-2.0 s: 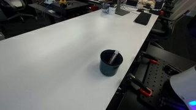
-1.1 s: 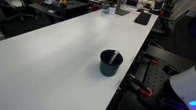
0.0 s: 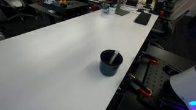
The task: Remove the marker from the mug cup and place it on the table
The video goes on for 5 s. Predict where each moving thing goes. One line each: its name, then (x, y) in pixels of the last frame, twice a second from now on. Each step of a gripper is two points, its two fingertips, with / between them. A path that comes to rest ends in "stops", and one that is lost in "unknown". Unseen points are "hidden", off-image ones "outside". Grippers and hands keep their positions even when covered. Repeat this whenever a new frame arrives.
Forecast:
gripper: (147, 4)/(156, 10) (131, 10)/(144, 17) (129, 20)/(148, 24) (124, 21)/(142, 25) (120, 32)/(139, 36) (114, 39)/(131, 43) (111, 44)/(129, 49) (111, 46)/(128, 50) (107, 47)/(124, 51) (108, 51)/(122, 55) (109, 51)/(119, 54)

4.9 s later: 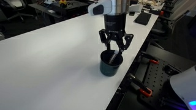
red-capped marker: (111, 61) (111, 61) (111, 60) (109, 58) (108, 56) (108, 55) (107, 55) (107, 50) (106, 44) (106, 38) (101, 23)
dark green mug: (111, 63) (111, 63) (110, 62) (110, 60) (109, 58) (108, 57) (108, 57) (106, 57) (103, 57) (101, 57) (101, 57)
gripper: (109, 51)/(119, 54) (108, 50)/(119, 54) (109, 50)/(118, 54) (112, 53)/(115, 54) (113, 54)/(114, 54) (113, 54)/(114, 54) (113, 54)/(114, 54) (110, 52)/(110, 52) (108, 47)/(108, 47) (113, 40)/(113, 40) (109, 25)/(109, 25)

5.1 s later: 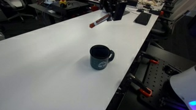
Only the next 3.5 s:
red-capped marker: (100, 21) (91, 9) (95, 18) (99, 29) (104, 36) (107, 39) (105, 36) (103, 34)
gripper: (107, 23)/(108, 23) (96, 13)/(97, 13) (100, 23)/(100, 23) (105, 33)/(105, 34) (108, 40)/(108, 40) (112, 43)/(112, 43) (111, 41)/(113, 46) (111, 41)/(113, 46)

